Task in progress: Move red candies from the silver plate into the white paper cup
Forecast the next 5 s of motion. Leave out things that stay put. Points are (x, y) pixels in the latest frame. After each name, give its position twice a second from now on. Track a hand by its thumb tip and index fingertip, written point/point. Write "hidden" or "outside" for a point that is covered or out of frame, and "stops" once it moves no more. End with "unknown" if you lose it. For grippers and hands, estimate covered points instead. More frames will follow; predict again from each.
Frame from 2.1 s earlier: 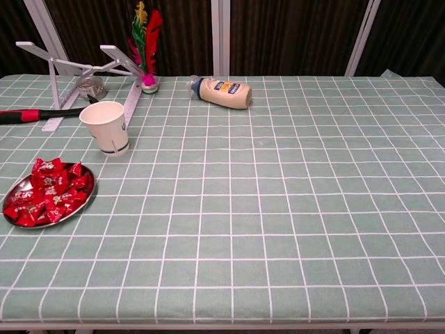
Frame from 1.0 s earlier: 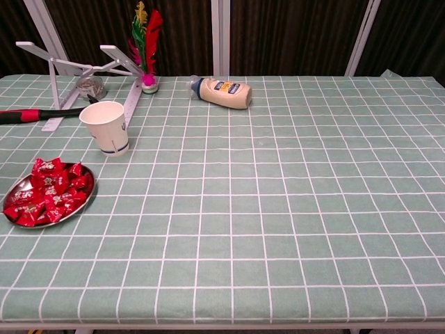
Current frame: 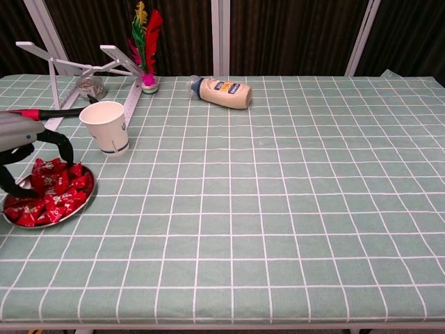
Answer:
red wrapped candy: (51, 168) (49, 172) (49, 177) (52, 154) (79, 93) (103, 108) hidden hidden hidden hidden hidden
red wrapped candy: (43, 181) (42, 180) (40, 182) (40, 183) (40, 183) (40, 183) (40, 183) (40, 183) (33, 184) (31, 187) (31, 188)
five-fingered robot hand: (37, 195)/(70, 164) (47, 187)/(54, 170) (53, 186)/(51, 173) (59, 160)/(52, 148) (84, 98)/(78, 89) (96, 109)/(101, 95) (64, 139)/(77, 110) (30, 192)/(47, 161) (32, 195)/(41, 171) (34, 197)/(39, 175) (37, 199)/(41, 181)

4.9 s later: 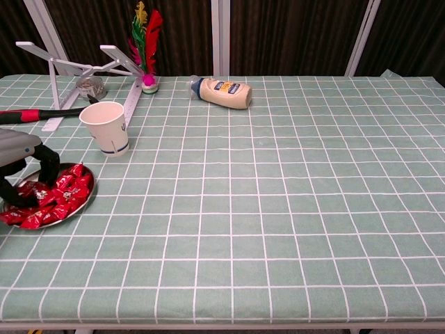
red wrapped candy: (31, 190) (31, 180) (44, 114) (83, 81) hidden hidden hidden hidden hidden hidden hidden
red wrapped candy: (64, 196) (56, 198) (56, 198) (56, 198) (56, 198) (56, 198) (56, 198) (55, 199) (58, 198) (62, 197) (60, 179)
red wrapped candy: (24, 207) (30, 200) (32, 198) (32, 198) (32, 198) (32, 198) (32, 198) (32, 198) (29, 195) (25, 196) (24, 195)
red wrapped candy: (44, 196) (50, 187) (50, 187) (50, 187) (50, 187) (50, 187) (50, 187) (49, 189) (46, 189) stops
red wrapped candy: (65, 182) (64, 182) (64, 182) (64, 182) (64, 182) (64, 182) (64, 182) (63, 183) (60, 184) (56, 187) (53, 182)
five-fingered robot hand: (37, 202)/(42, 183) (40, 189)/(37, 175) (51, 123)/(48, 109) (97, 94)/(95, 85) (92, 112)/(101, 100) (42, 128)/(64, 94) (49, 187)/(79, 156) (45, 208)/(79, 179) (49, 207)/(72, 186) (55, 202)/(64, 185) (52, 183)/(48, 172)

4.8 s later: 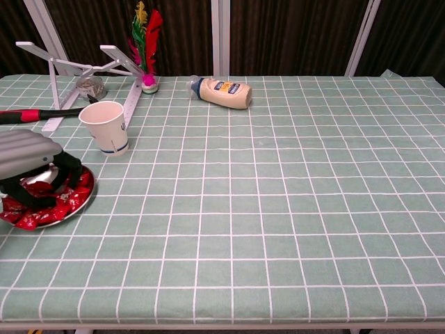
red wrapped candy: (62, 197) (58, 152) (97, 97) hidden hidden hidden hidden hidden hidden hidden hidden
red wrapped candy: (25, 196) (24, 195) (24, 195) (24, 195) (24, 195) (24, 195) (27, 193) (30, 191) (32, 188) (30, 175) (48, 121)
red wrapped candy: (42, 190) (44, 190) (44, 190) (44, 190) (44, 190) (44, 190) (46, 190) (49, 192) (52, 193) (52, 183) (70, 133)
red wrapped candy: (28, 202) (33, 199) (33, 199) (33, 199) (33, 199) (33, 199) (33, 199) (32, 198) (29, 196) (26, 193) (26, 191)
red wrapped candy: (54, 186) (51, 175) (51, 175) (51, 175) (51, 175) (52, 176) (54, 178) (57, 180) (58, 180) (57, 176) (55, 174)
five-fingered robot hand: (55, 202)/(54, 188) (47, 155)/(39, 148) (88, 102)/(81, 95) (85, 104)/(84, 91) (66, 117)/(73, 95) (26, 181)/(39, 151) (30, 205)/(44, 178) (40, 202)/(48, 181) (45, 198)/(46, 184) (43, 185)/(44, 171) (61, 132)/(63, 119)

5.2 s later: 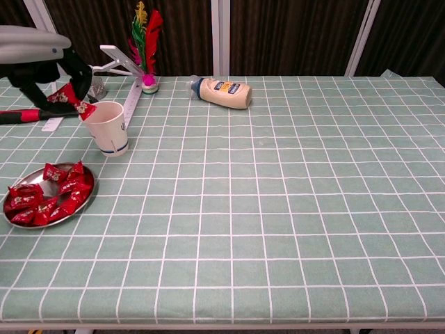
red wrapped candy: (63, 95) (92, 90) (97, 120) hidden hidden hidden hidden hidden hidden hidden hidden
red wrapped candy: (84, 109) (108, 104) (114, 102) hidden hidden hidden hidden hidden hidden hidden hidden
red wrapped candy: (26, 191) (26, 191) (26, 191) (26, 191) (26, 191) (26, 191) (27, 189) (25, 186) (31, 159) (72, 90) (95, 118)
five-fingered robot hand: (75, 107)/(78, 94) (99, 102)/(103, 90) (103, 98)/(103, 92) (85, 98)/(85, 91) (34, 110)/(34, 94) (20, 179)/(23, 159) (23, 196)/(24, 180) (28, 193)/(23, 180) (34, 166)/(24, 154) (75, 97)/(65, 85) (99, 111)/(98, 103)

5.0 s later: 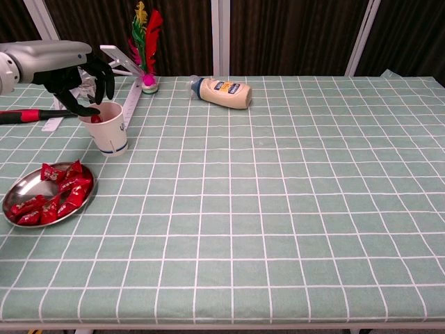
red wrapped candy: (52, 173) (52, 173) (52, 173) (52, 174) (48, 170) (47, 138) (86, 91) (102, 122) stops
five-fingered robot hand: (99, 111)/(98, 103) (60, 96)/(69, 71) (26, 167)/(49, 142) (41, 185)/(57, 168) (47, 178)/(54, 164) (47, 145)/(51, 131) (86, 99)/(90, 85) (86, 109)/(106, 89) (30, 141)/(46, 118) (51, 198)/(72, 170) (63, 211)/(81, 184)

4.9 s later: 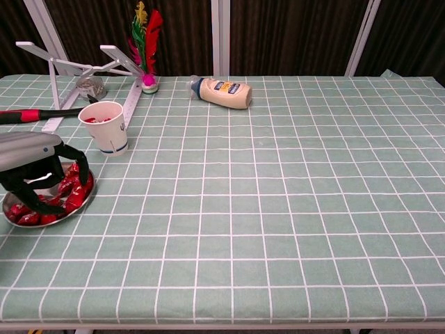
red wrapped candy: (76, 196) (67, 198) (65, 201) (64, 201) (53, 157) (77, 96) (101, 100) (108, 108) (113, 113) stops
red wrapped candy: (69, 184) (61, 186) (58, 189) (57, 190) (59, 192) stops
five-fingered robot hand: (64, 210)/(83, 184) (60, 213)/(74, 187) (59, 211)/(67, 191) (60, 208)/(65, 192) (53, 165)/(55, 150) (78, 105)/(80, 89) (92, 110)/(98, 96) (63, 133)/(71, 116) (50, 166)/(62, 149) (52, 194)/(67, 177) (52, 199)/(65, 184)

